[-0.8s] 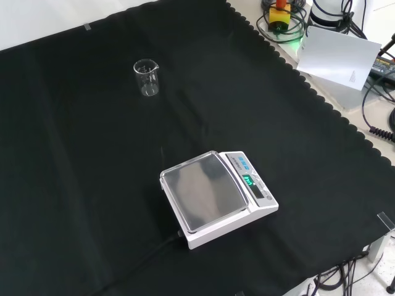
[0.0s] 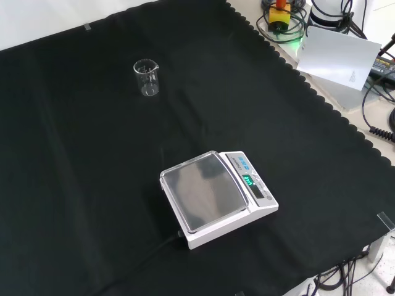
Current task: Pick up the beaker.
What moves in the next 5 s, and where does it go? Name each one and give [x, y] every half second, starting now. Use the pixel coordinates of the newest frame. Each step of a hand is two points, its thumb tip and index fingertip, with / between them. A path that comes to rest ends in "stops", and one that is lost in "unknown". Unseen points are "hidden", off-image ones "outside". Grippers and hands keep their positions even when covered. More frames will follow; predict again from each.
white robot hand: outside outside outside [179, 36]/[124, 16] [175, 50]/[123, 33] [172, 64]/[122, 50] [167, 73]/[120, 60] [162, 78]/[116, 65] [158, 83]/[114, 71] [157, 83]/[122, 75] [157, 82]/[128, 74]

